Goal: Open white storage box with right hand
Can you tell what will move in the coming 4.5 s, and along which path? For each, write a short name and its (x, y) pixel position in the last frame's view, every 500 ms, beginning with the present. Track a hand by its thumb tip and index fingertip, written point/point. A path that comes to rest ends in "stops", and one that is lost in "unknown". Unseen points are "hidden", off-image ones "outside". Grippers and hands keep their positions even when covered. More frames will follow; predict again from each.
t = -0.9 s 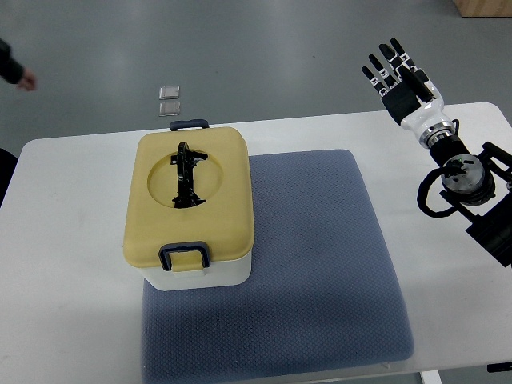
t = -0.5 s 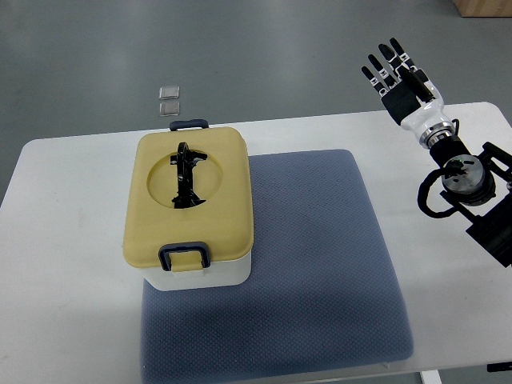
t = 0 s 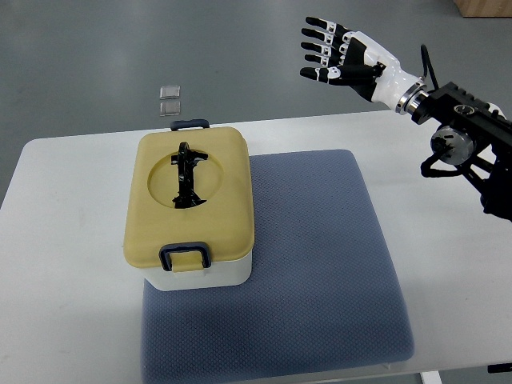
yellow box lid with black handle: (189, 196) (189, 196) (189, 196) (189, 196) (197, 187) (238, 141) (316, 154) (331, 218) (314, 247) (314, 247)
white and black robot hand: (302, 72)/(306, 20) (267, 113)/(211, 46) (236, 145)/(182, 85) (207, 166)/(156, 114) (201, 156)/(160, 134) (245, 106)/(214, 96) (323, 120)/(297, 115) (341, 197)/(306, 178) (359, 203)/(314, 156) (367, 29)/(332, 13)

